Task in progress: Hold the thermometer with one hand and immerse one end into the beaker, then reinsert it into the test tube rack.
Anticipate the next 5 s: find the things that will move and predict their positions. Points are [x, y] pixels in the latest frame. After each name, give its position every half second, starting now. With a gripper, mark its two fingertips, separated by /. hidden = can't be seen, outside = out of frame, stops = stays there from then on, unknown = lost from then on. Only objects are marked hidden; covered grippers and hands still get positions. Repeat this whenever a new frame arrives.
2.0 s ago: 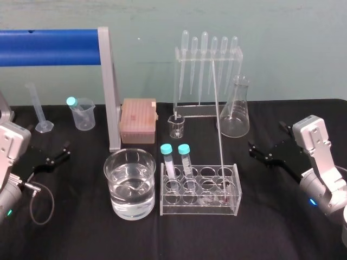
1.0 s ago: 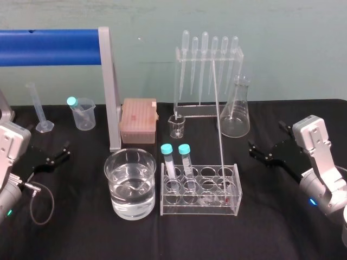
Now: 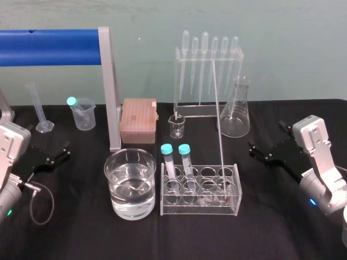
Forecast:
robot's right gripper: [249, 139]/[278, 123] [266, 118]/[297, 109] [263, 66]/[293, 66] [227, 69]/[254, 66] [210, 80]/[236, 78] [207, 85]/[231, 84] [202, 90]/[226, 88] [201, 93]/[225, 90] [201, 93]/[225, 91] [205, 92]/[222, 90] [211, 92]/[217, 91]

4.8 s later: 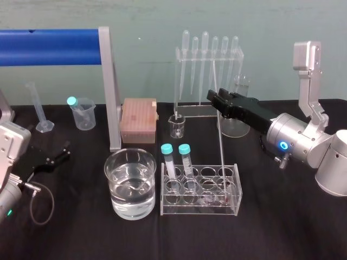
glass thermometer with red bulb: [220, 132] [222, 131] [222, 131] [227, 97] [205, 63] [172, 44] [134, 79] [124, 99] [123, 114] [123, 123] [124, 124]
robot's right gripper: [208, 92]/[219, 91] [214, 92]/[216, 92] [214, 92]/[216, 92] [223, 62]/[225, 61] outside outside [122, 40]/[124, 38] [112, 67]/[113, 65] [109, 82]/[111, 80] [108, 91]/[109, 89] [109, 92]/[111, 90]

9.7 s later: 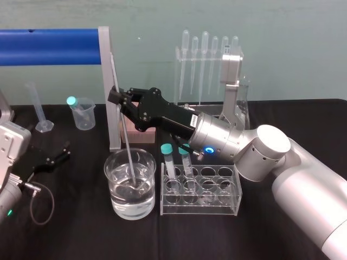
glass thermometer with red bulb: [124, 124] [123, 122] [123, 120] [132, 94] [167, 40] [225, 63] [251, 86] [234, 103] [228, 114] [226, 121] [223, 128]
robot's right gripper: [109, 92]/[111, 90] [109, 92]/[111, 90] [109, 92]/[110, 90] [116, 69]/[117, 67] outside [241, 16]/[243, 15] [253, 52]/[255, 51] [230, 70]/[232, 68] [221, 81]/[222, 79] [220, 88]/[221, 87] [216, 97]/[218, 96]

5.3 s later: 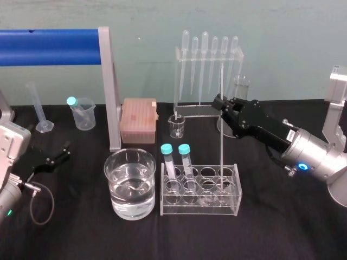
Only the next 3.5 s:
glass thermometer with red bulb: [222, 130] [222, 130] [220, 131] [211, 134] [215, 133] [220, 132] stops
robot's right gripper: [215, 98]/[216, 97] [214, 99]/[216, 97] [213, 99]/[216, 95] [207, 102]/[218, 90] [205, 106]/[221, 88] [222, 96]/[243, 82] [261, 108]/[288, 102] [251, 125]/[277, 121]

